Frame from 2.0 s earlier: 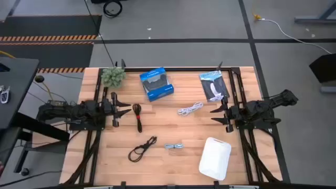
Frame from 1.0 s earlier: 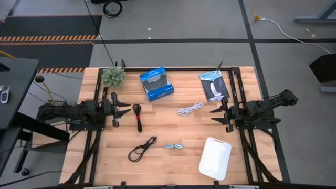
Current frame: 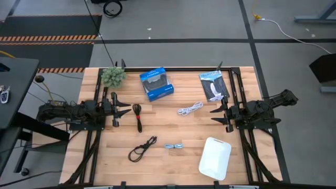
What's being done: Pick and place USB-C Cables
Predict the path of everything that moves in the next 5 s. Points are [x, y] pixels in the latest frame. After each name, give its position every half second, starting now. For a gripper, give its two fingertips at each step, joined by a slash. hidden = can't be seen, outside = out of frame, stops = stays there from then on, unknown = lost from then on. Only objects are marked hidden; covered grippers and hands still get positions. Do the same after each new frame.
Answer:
robot's left gripper: [131, 106]/[132, 110] [131, 106]/[132, 110] [131, 106]/[132, 110] [131, 106]/[132, 110] [131, 106]/[131, 110] [120, 125]/[117, 130] [133, 125]/[132, 129] [140, 116]/[140, 119] [136, 117]/[135, 121] [138, 115]/[132, 120] [141, 116]/[136, 119]

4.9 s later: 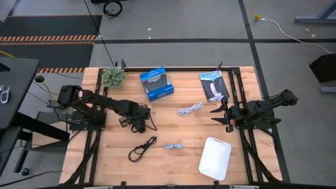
black cable with red tie: [138, 117] [138, 117] [144, 118] [157, 127] [167, 133] [182, 129] [185, 119] [188, 108] [191, 102] [191, 105] [192, 107]
robot's left gripper: [141, 116]/[135, 119] [141, 117]/[138, 118] [143, 114]/[142, 115] [160, 122]/[159, 124] [167, 131]/[166, 133] [186, 127]/[185, 129] [188, 116]/[187, 119] [189, 108]/[189, 111] [194, 96]/[194, 99] [193, 106]/[193, 109] [193, 110]/[193, 113]
robot's right gripper: [211, 118]/[210, 112] [211, 117]/[210, 111] [211, 117]/[210, 111] [211, 117]/[210, 111] [211, 117]/[210, 111] [211, 117]/[210, 111] [216, 113]/[215, 107] [221, 97]/[221, 91] [203, 96]/[205, 90] [187, 106]/[189, 95] [186, 109]/[187, 101]

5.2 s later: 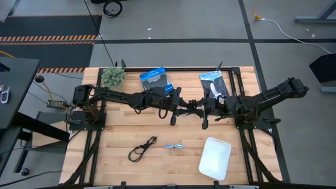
black cable with red tie: [192, 107] [200, 117] [203, 138] [207, 150] [210, 153] [211, 154] [212, 156] stops
robot's left gripper: [193, 110]/[193, 113] [183, 104]/[181, 112] [179, 104]/[177, 111] [179, 103]/[177, 110] [176, 105]/[174, 112] [175, 108]/[172, 115] [174, 109]/[171, 116] [174, 109]/[171, 116] [174, 109]/[171, 116] [173, 109]/[171, 115] [163, 108]/[160, 115]
robot's right gripper: [187, 107]/[187, 104] [196, 117]/[196, 115] [199, 141]/[198, 139] [206, 154]/[205, 153] [212, 159]/[211, 157] [212, 162]/[211, 161] [212, 162]/[211, 160] [213, 163]/[210, 159] [215, 160]/[212, 155] [202, 145]/[200, 138] [199, 135]/[197, 128]

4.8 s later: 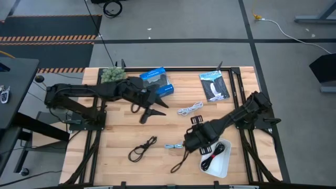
white coiled cable: [190, 109] [190, 109] [190, 109] [190, 109] [190, 109] [190, 109] [191, 108] hidden [193, 118] [203, 110] [208, 109]
robot's left gripper: [168, 108]/[166, 115] [156, 106]/[154, 113] [153, 107]/[151, 114] [150, 112]/[149, 119] stops
robot's right gripper: [198, 138]/[196, 131] [195, 127]/[194, 120] [188, 110]/[188, 104] [188, 109]/[187, 101] [188, 111]/[187, 102] [191, 113]/[190, 106] [193, 111]/[193, 110] [199, 118]/[198, 116] [198, 117]/[198, 116] [209, 110]/[209, 108] [212, 112]/[211, 110]

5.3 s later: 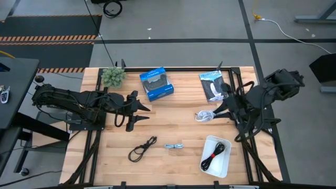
white coiled cable: [207, 115] [208, 129] [209, 141] [214, 151] [217, 153] [218, 155] [220, 156] stops
robot's left gripper: [150, 111]/[149, 118] [150, 110]/[150, 118] [153, 107]/[152, 115] [155, 98]/[154, 105] [155, 95]/[155, 103] [154, 96]/[154, 103] [154, 96]/[154, 104] [154, 96]/[154, 104] [154, 96]/[154, 104] [154, 97]/[154, 104] [155, 105]/[154, 112]
robot's right gripper: [213, 118]/[212, 116] [213, 129]/[212, 128] [211, 142]/[211, 140] [215, 155]/[214, 154] [219, 155]/[218, 154] [222, 154]/[221, 154] [224, 157]/[222, 156] [223, 157]/[222, 156] [223, 158]/[219, 155] [206, 155]/[202, 150] [190, 139]/[189, 132]

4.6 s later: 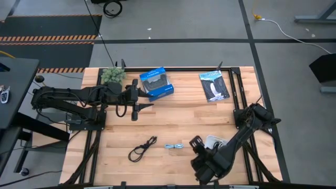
small light blue cable: [174, 146] [174, 146] [174, 146] [174, 146] hidden hidden hidden [190, 140] hidden hidden hidden
robot's left gripper: [154, 97]/[154, 104] [158, 109]/[156, 117] [164, 114]/[162, 121] [154, 114]/[152, 121] [152, 114]/[150, 121] [151, 113]/[149, 121] stops
robot's right gripper: [199, 153]/[195, 147] [192, 131]/[192, 124] [188, 122]/[189, 115] [171, 141]/[172, 134] [167, 148]/[167, 142] [177, 149]/[176, 144] [178, 146]/[178, 145] [187, 144]/[187, 143] [218, 149]/[217, 148] [218, 149]/[217, 148] [216, 153]/[213, 151]

